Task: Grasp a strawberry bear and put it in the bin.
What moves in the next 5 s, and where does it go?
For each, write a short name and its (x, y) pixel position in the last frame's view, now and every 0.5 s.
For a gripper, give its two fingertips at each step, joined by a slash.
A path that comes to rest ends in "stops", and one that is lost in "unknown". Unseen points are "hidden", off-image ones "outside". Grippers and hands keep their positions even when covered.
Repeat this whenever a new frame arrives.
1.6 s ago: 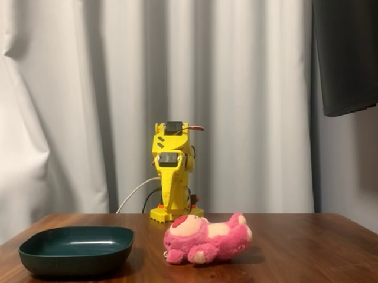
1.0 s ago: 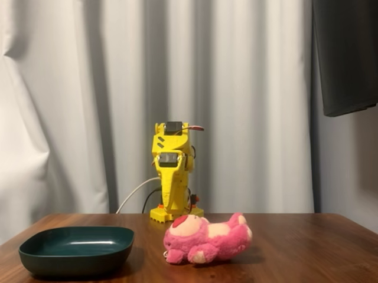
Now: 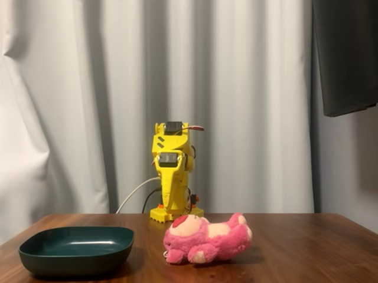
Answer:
yellow robot gripper: (166, 209)/(167, 211) (169, 204)/(170, 206) (173, 199)/(174, 201) (178, 186)/(178, 189) (184, 169)/(184, 175) (191, 184)/(186, 197) (198, 208)/(191, 218) (210, 223)/(200, 230) (211, 232)/(203, 234) (199, 242)/(196, 239) (196, 240)/(195, 237)

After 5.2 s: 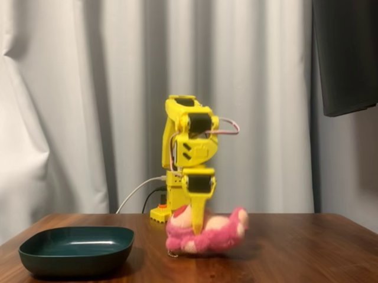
pink plush bear: (206, 232) (167, 169) (121, 135) (90, 141) (84, 155) (76, 186) (67, 216) (61, 235) stops
yellow robot gripper: (198, 235)/(197, 233) (154, 166)/(159, 170) (105, 128)/(115, 134) (73, 133)/(86, 138) (84, 134)/(96, 140) (117, 135)/(125, 140) (150, 136)/(154, 140) (175, 161)/(176, 164) (183, 199)/(183, 202) (184, 209)/(183, 211) (184, 210)/(183, 212)

